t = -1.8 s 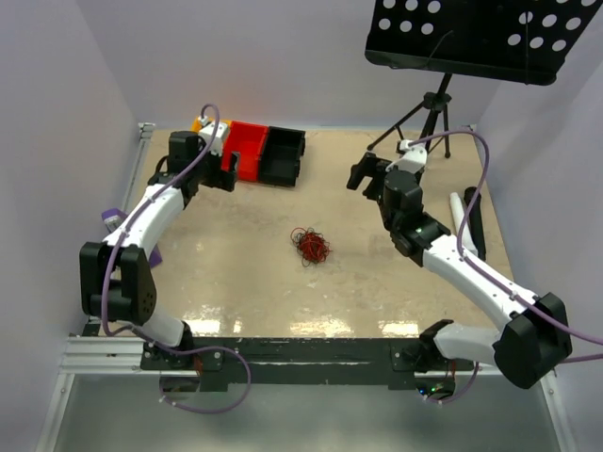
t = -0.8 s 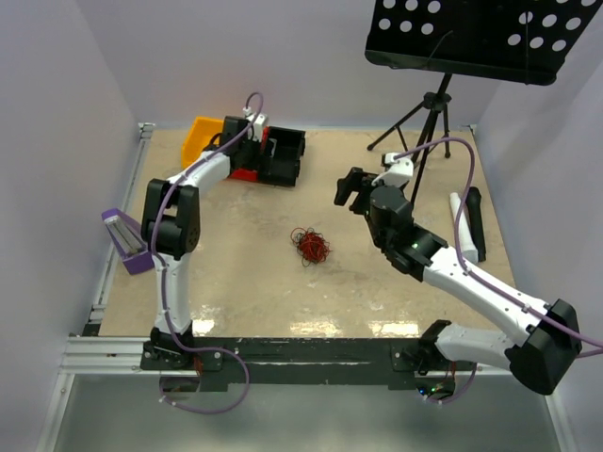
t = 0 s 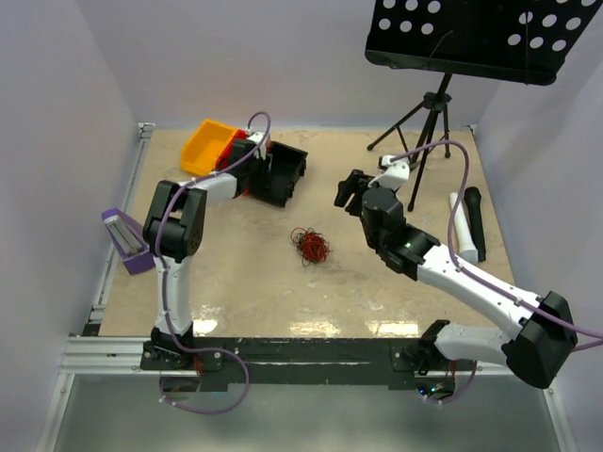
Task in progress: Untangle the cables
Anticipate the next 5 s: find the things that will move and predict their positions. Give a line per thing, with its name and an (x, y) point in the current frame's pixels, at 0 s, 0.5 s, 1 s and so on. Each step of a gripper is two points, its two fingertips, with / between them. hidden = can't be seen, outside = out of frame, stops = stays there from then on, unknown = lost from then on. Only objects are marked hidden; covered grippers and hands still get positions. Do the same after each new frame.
joined yellow, red and black bins: (243, 163) (258, 183) (265, 187) (268, 188) (268, 188) (272, 192) (280, 199) (289, 215) (297, 230) stops
tangle of red and black cables: (311, 246) (311, 246) (311, 246) (311, 246) (311, 246) (311, 247) (311, 252) (312, 267) (314, 281) stops
robot's left gripper: (255, 175)/(268, 178) (272, 196)/(287, 199) (281, 195)/(306, 197) (246, 151)/(272, 150) (231, 180)/(258, 185) (247, 190)/(267, 198) (254, 205)/(272, 214) (263, 225)/(278, 235) (270, 234)/(287, 249) (262, 181)/(283, 203) (249, 209)/(268, 233)
robot's right gripper: (341, 183)/(363, 188) (329, 196)/(355, 201) (321, 202)/(347, 206) (315, 199)/(339, 203) (322, 196)/(337, 199) (330, 192)/(337, 193) (337, 196)/(347, 198) (346, 204)/(354, 206) (348, 221)/(363, 225) (327, 210)/(352, 215) (299, 286)/(323, 283)

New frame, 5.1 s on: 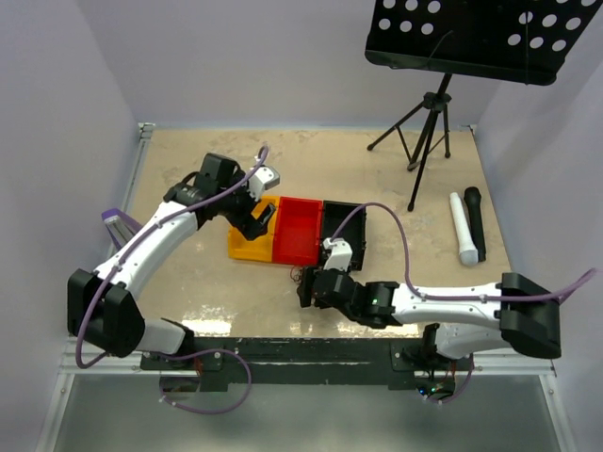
tangle of red and black cables: (312, 283) (309, 285) (304, 305) (302, 316) (304, 314) (306, 313) (306, 314) (305, 313) (305, 301) (295, 289) (297, 277)
robot's left gripper: (247, 208)/(266, 232) (243, 212)/(258, 243) (271, 245)/(274, 276) (281, 270)/(278, 299) (286, 278)/(282, 305) (291, 280)/(287, 304) (294, 287)/(291, 302) (290, 291)/(290, 291) (293, 260)/(293, 260) stops
robot's right gripper: (298, 289)/(322, 286) (308, 295)/(312, 295) (296, 338)/(314, 333) (297, 327)/(316, 323) (304, 331)/(312, 330) (306, 330)/(306, 330) (304, 331)/(304, 331) (304, 331)/(304, 331) (305, 331)/(309, 331) (291, 312)/(311, 308) (295, 284)/(316, 278)

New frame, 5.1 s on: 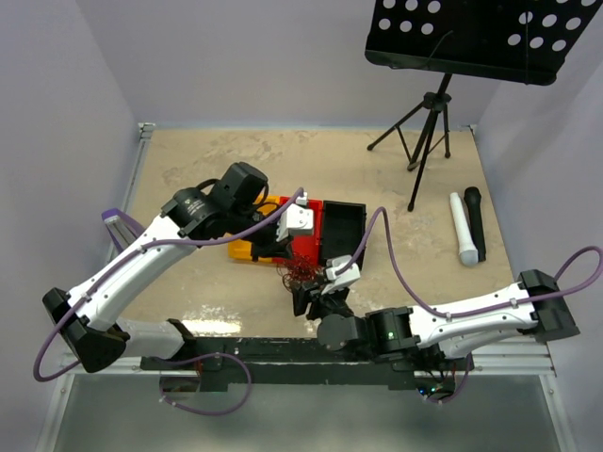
tangle of red and black cables: (299, 274) (295, 288) (287, 277) (301, 280) (300, 270) (292, 285) (287, 292) (286, 296) (284, 300) (268, 241) (244, 223)
robot's left gripper: (292, 257)/(292, 257) (294, 254)/(294, 254) (294, 252)/(294, 252) (294, 252)/(294, 252) (298, 246)/(298, 246) (300, 247)/(300, 248) (307, 229)/(307, 230) (301, 194)/(301, 195) (293, 153)/(293, 153) (249, 74)/(249, 75) (206, 97)/(206, 98)
robot's right gripper: (291, 281)/(312, 274) (290, 249)/(311, 244) (289, 253)/(311, 247) (299, 258)/(317, 248) (279, 273)/(297, 259) (271, 265)/(278, 261) (269, 269)/(276, 265) (274, 279)/(280, 276) (269, 293)/(279, 290) (278, 317)/(287, 313) (284, 311)/(301, 304)

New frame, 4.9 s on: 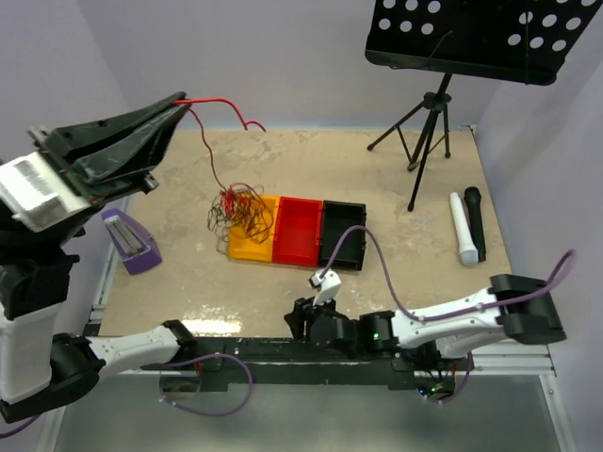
tangle of red and black cables: (239, 213) (276, 297) (300, 241) (293, 276) (289, 298) (293, 297) (295, 294) (291, 283) (315, 285) (308, 283) (315, 282)
robot's left gripper: (187, 92)/(188, 92) (263, 131)/(263, 131) (277, 157)/(277, 157) (283, 161)/(283, 161) (281, 162)/(281, 162) (282, 161)/(282, 162) (280, 159)/(280, 160) (272, 147)/(290, 205) (276, 199)/(286, 247) (292, 232)/(294, 251) (300, 245)/(298, 268)
robot's right gripper: (285, 316)/(301, 310) (281, 296)/(302, 280) (283, 269)/(311, 252) (271, 241)/(299, 226) (277, 243)/(301, 227) (282, 247)/(304, 232) (273, 248)/(278, 245) (276, 239)/(276, 239) (291, 225)/(291, 225) (292, 224)/(292, 224) (287, 225)/(287, 225)

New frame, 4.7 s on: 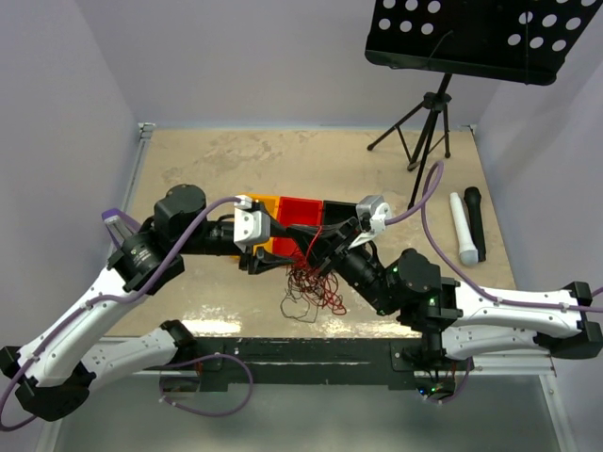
tangle of red and black cables: (312, 284) (318, 280) (323, 275) (325, 277) (319, 293) (326, 294) (304, 295) (319, 297) (317, 300) (298, 300) (286, 300)
robot's left gripper: (296, 236)/(296, 261) (299, 254)/(299, 258) (294, 263)/(294, 265) (278, 280)/(278, 282) (269, 274)/(265, 301) (282, 234)/(288, 278) (306, 254)/(303, 292) (313, 276)/(312, 279) (311, 262)/(309, 288) (310, 259)/(308, 281) (307, 274)/(306, 281)
robot's right gripper: (288, 226)/(288, 226) (286, 224)/(286, 224) (298, 219)/(298, 219) (335, 189)/(335, 189) (339, 179)/(339, 179) (301, 194)/(301, 194) (293, 190)/(293, 190) (298, 182)/(298, 182) (292, 178)/(292, 178) (271, 180)/(271, 180) (256, 159)/(256, 159)

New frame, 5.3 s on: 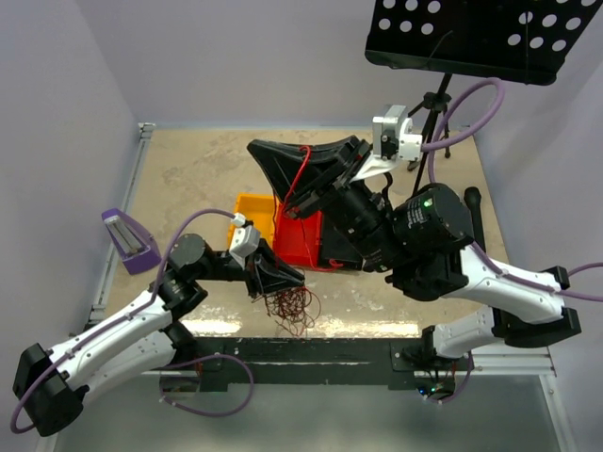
tangle of red and black cables: (292, 300) (295, 286) (291, 286) (288, 282) (281, 287) (275, 298) (273, 300) (272, 300) (280, 311) stops
robot's left gripper: (304, 278)/(304, 282) (301, 282)/(301, 285) (300, 279)/(300, 280) (298, 269)/(298, 270) (295, 271)/(295, 272) (292, 275)/(292, 277) (290, 277)/(290, 278) (289, 277)/(289, 278) (291, 263)/(290, 281) (294, 272)/(293, 279) (291, 274)/(290, 285)
robot's right gripper: (253, 139)/(253, 139) (321, 77)/(321, 77) (381, 69)/(381, 69) (304, 194)/(304, 194) (286, 240)/(294, 232) (285, 259)/(295, 244) (286, 274)/(295, 257) (287, 274)/(294, 260) (284, 270)/(284, 270) (282, 269)/(282, 269) (288, 249)/(288, 249)

